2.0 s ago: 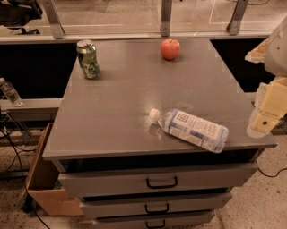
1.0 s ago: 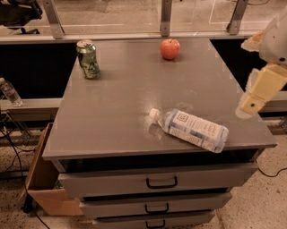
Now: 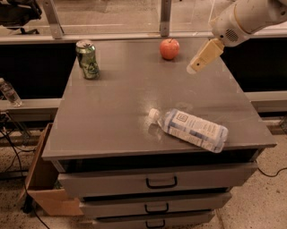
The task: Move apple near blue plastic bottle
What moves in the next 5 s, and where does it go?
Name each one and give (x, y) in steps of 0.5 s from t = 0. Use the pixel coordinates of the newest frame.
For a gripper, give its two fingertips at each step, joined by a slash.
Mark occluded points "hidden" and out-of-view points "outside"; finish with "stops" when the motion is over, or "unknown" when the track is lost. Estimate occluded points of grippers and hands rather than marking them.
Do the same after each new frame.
robot gripper: (190, 71)/(210, 23) (188, 71)/(209, 24) (174, 72)/(199, 32) (160, 73)/(187, 40) (154, 68)/(185, 39) (155, 61)/(185, 37) (159, 56)/(187, 36) (159, 55)/(186, 36) (160, 55)/(185, 36) (157, 56)/(179, 39) (156, 55)/(169, 42)

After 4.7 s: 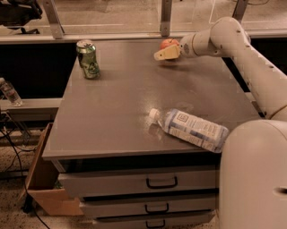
red apple: (170, 49) (167, 49) (165, 49) (165, 49) (170, 53) (175, 56) (184, 61) (198, 66) (218, 71) (234, 82) (246, 93)
robot gripper: (156, 57)/(177, 39) (156, 55)/(166, 43) (156, 55)/(161, 44) (157, 56)/(162, 45) (162, 60)/(166, 48) (167, 64)/(171, 51) (176, 69)/(179, 56) (191, 75)/(193, 60) (213, 81)/(213, 65) (231, 93)/(229, 75) (244, 106)/(240, 85)

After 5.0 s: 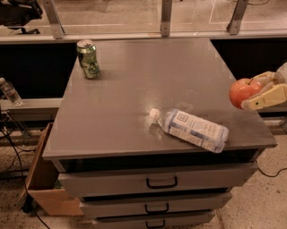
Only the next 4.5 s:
red apple: (246, 93) (244, 103) (240, 110) (235, 115) (232, 118) (232, 119) (233, 122) stops
robot gripper: (244, 106)/(240, 85) (244, 116)/(238, 93) (240, 124)/(233, 100) (236, 130)/(227, 105) (234, 133)/(225, 107) (234, 135)/(225, 108) (248, 140)/(227, 104) (261, 144)/(227, 100) outside outside

